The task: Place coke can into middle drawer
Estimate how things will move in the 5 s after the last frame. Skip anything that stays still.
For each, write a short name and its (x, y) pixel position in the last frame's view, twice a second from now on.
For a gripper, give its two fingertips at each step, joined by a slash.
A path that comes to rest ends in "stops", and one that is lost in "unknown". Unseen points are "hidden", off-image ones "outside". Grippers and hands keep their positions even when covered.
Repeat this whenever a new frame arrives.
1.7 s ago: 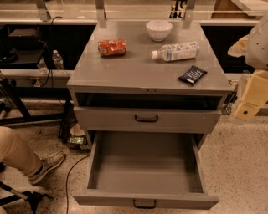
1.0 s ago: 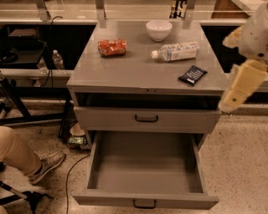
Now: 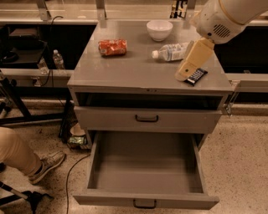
robot gripper: (179, 78)/(182, 68) (164, 73)/(167, 62) (150, 67)/(153, 57) (131, 57)/(135, 48) (119, 52)/(124, 43) (113, 51)/(117, 43) (109, 51)/(113, 43) (105, 53)/(109, 44) (102, 54)/(106, 45) (101, 56)/(105, 47) (101, 57)/(105, 47)

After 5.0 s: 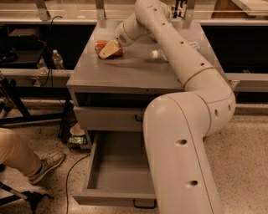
red coke can: (109, 49) (108, 47) (106, 46) (113, 46) (127, 52) (132, 65) (133, 68) (135, 78) (139, 104) (141, 124) (141, 131)
robot gripper: (101, 57)/(105, 47) (103, 54)/(106, 45) (105, 51)/(108, 42) (113, 51)/(116, 41) (129, 59)/(130, 47) (134, 71)/(134, 57) (135, 75)/(135, 60) (137, 86)/(137, 70) (139, 112)/(140, 96) (141, 132)/(143, 116) (140, 139)/(143, 124)

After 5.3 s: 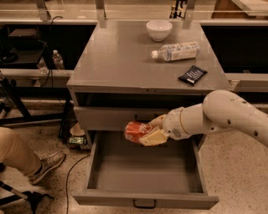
red coke can: (142, 133) (145, 141) (148, 149) (151, 151) (153, 153) (149, 153) (147, 154) (147, 154) (150, 155) (153, 157) (158, 163)
robot gripper: (141, 141)/(144, 127) (143, 148)/(147, 135) (147, 155)/(151, 143) (149, 157)/(154, 146) (151, 160)/(156, 149) (147, 159)/(152, 149) (145, 159)/(150, 149) (145, 159)/(150, 150) (147, 158)/(152, 149) (149, 159)/(155, 149) (150, 160)/(161, 148)

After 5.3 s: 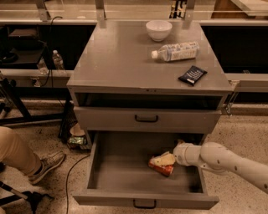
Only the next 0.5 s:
robot gripper: (152, 161)/(165, 147) (161, 160)/(176, 146)

